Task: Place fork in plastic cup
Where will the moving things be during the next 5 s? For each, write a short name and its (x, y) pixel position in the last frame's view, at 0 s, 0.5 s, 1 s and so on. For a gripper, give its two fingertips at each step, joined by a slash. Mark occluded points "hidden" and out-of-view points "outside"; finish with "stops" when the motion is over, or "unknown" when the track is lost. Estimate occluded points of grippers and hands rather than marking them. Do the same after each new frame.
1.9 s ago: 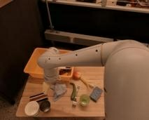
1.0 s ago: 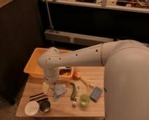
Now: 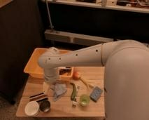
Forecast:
robot's right gripper: (45, 92)/(57, 79) (45, 92)/(57, 79) (49, 92)/(60, 77) (52, 91)/(62, 75) (53, 92)/(62, 76) (60, 98)/(67, 80) (62, 98)/(68, 81) (63, 101)/(69, 83) (65, 107)/(70, 87) (66, 107)/(70, 89) (61, 98)/(67, 84)

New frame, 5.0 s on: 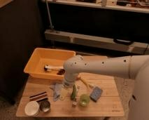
robot's right gripper: (61, 98)/(67, 84) (67, 97)/(77, 86) (72, 94)/(83, 85) (69, 90)/(82, 83) (70, 85)/(85, 82) (75, 83)/(91, 84) (74, 83)/(90, 84) (74, 85)/(90, 85) (77, 86)/(88, 86) (78, 87)/(89, 87) (78, 90)/(88, 90)

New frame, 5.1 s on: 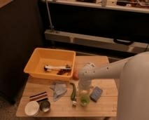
metal fork: (76, 97) (76, 97) (76, 97) (76, 97) (76, 97) (76, 97) (76, 97) (76, 97) (76, 97) (75, 97) (71, 89)
green chili pepper: (74, 92) (74, 92) (72, 91) (70, 91) stops
robot's right gripper: (78, 91)/(88, 90) (75, 94)/(85, 93) (72, 95)/(82, 93) (69, 95)/(79, 93) (68, 95)/(78, 93) (68, 94)/(78, 93) (70, 94)/(80, 94) (73, 94)/(79, 94) (74, 94)/(77, 94) (74, 94)/(76, 94) (71, 88)/(73, 88)

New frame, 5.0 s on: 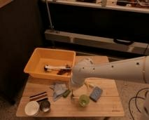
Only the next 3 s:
metal fork: (71, 89) (72, 83) (83, 79) (85, 83) (85, 88) (81, 91) (78, 91)
robot's right gripper: (71, 88)/(73, 88) (71, 80)/(73, 80) (82, 76)/(84, 77) (85, 81)/(87, 81) (85, 89)/(86, 89) (81, 91)/(82, 91) (76, 89)/(77, 89)

